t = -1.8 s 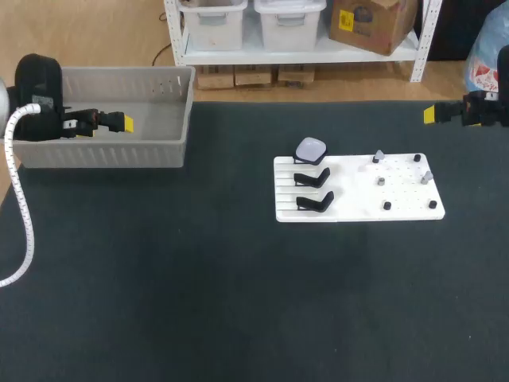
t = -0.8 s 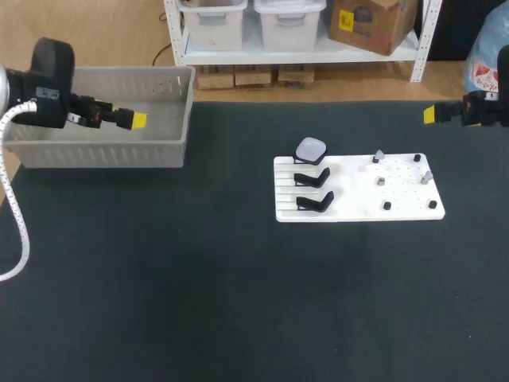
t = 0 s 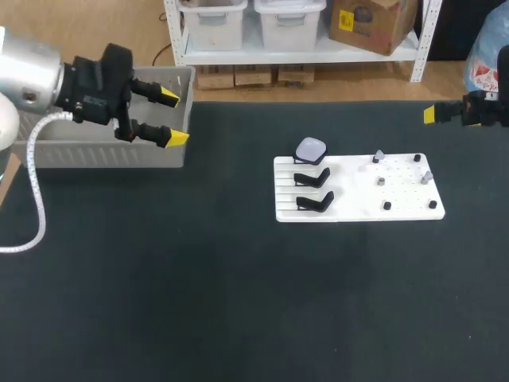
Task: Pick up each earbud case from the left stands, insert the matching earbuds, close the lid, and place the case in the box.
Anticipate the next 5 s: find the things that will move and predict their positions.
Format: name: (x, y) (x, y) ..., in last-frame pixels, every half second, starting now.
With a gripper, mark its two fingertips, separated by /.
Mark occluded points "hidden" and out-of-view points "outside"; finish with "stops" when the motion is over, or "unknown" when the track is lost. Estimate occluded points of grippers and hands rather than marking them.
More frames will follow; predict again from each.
robot's left gripper: (177, 103)/(184, 137) (179, 105)/(184, 137) (213, 114)/(215, 147) (245, 123)/(247, 154) (263, 133)/(266, 163) (281, 138)/(283, 160) (293, 141)/(294, 163) (300, 144)/(301, 164) (301, 145)/(303, 163) (304, 148)/(305, 163) (307, 148)/(308, 161)

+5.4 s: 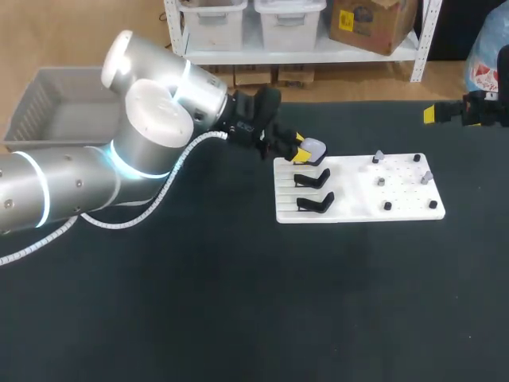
lavender earbud case: (312, 150) (312, 141) (303, 125) (302, 130) (301, 135) stops
robot's left gripper: (307, 149)/(308, 157) (307, 140)/(309, 147) (300, 124)/(301, 132) (301, 127)/(301, 136) (297, 136)/(297, 146) stops
robot's right gripper: (427, 119)/(463, 121) (427, 119)/(463, 121) (427, 119)/(463, 121) (427, 119)/(463, 121) (427, 119)/(463, 121) (420, 127)/(455, 126) (380, 156)/(415, 152) (325, 172)/(363, 167) (305, 159)/(343, 156) (305, 150)/(343, 149) (305, 144)/(342, 143)

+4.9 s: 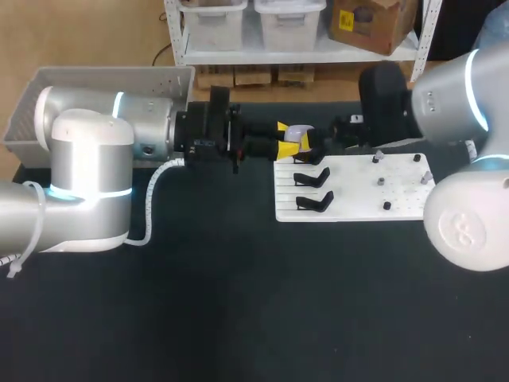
lavender earbud: (427, 177) (427, 177) (427, 177) (427, 177) (427, 177) (427, 177) (427, 177) (427, 177) (427, 177) (423, 173) (419, 168)
robot's right gripper: (305, 145)/(342, 144) (304, 132)/(341, 130) (328, 135)/(365, 121) (386, 168)/(428, 145) (405, 178)/(451, 156) (418, 179)/(443, 169) (418, 180)/(441, 173) (419, 181)/(441, 174) (421, 180)/(438, 176) (424, 180)/(433, 178) (420, 174)/(429, 172)

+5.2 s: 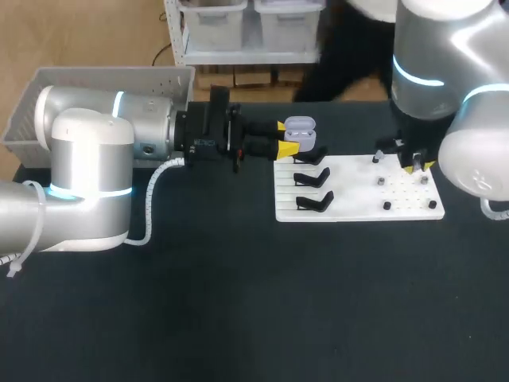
lavender earbud case: (300, 135) (301, 136) (303, 138) (304, 141) (304, 145) (304, 149) stops
lavender earbud: (417, 166) (389, 162) (362, 158) (338, 154) (329, 150) (320, 147) (313, 146) stops
robot's left gripper: (297, 136)/(297, 146) (297, 136)/(297, 146) (297, 136)/(297, 146) (301, 144)/(301, 154) (301, 153)/(302, 163) stops
robot's right gripper: (412, 170)/(422, 168) (373, 171)/(383, 170) (366, 169)/(376, 167) (332, 155)/(343, 156) (320, 154)/(331, 156) (320, 149)/(330, 152) (313, 146)/(322, 150) stops

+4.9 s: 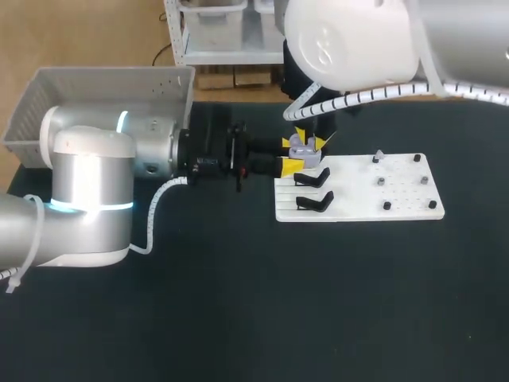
lavender earbud: (379, 155) (379, 155) (379, 155) (379, 155) (379, 155) (379, 155) (379, 155) (379, 155) (379, 155) (379, 152) (379, 136)
robot's right gripper: (311, 145)/(319, 149) (307, 146)/(318, 152) (313, 142)/(349, 153) (373, 146)/(416, 165) (387, 141)/(419, 155) (382, 149)/(406, 156) (371, 153)/(391, 160) (372, 155)/(388, 161) (373, 156)/(386, 161) (376, 153)/(383, 156) (379, 135)/(387, 139)

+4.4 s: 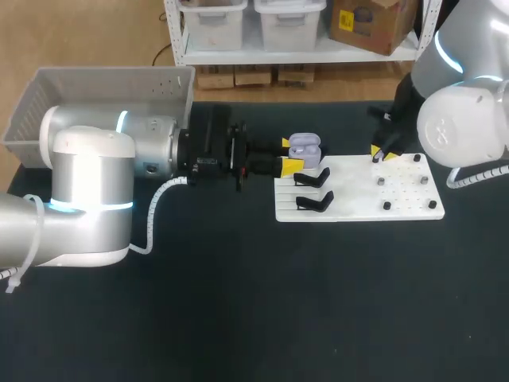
lavender earbud: (379, 155) (379, 139) (374, 127) (346, 133) (317, 139) (300, 145) (299, 144) (299, 146) stops
robot's right gripper: (376, 155)/(383, 158) (380, 139)/(388, 143) (371, 122)/(379, 124) (333, 137)/(343, 138) (305, 139)/(314, 139) (293, 145)/(303, 144) (294, 144)/(303, 143) (294, 145)/(303, 145) (295, 145)/(304, 144) (295, 146)/(305, 146) (279, 129)/(323, 132)

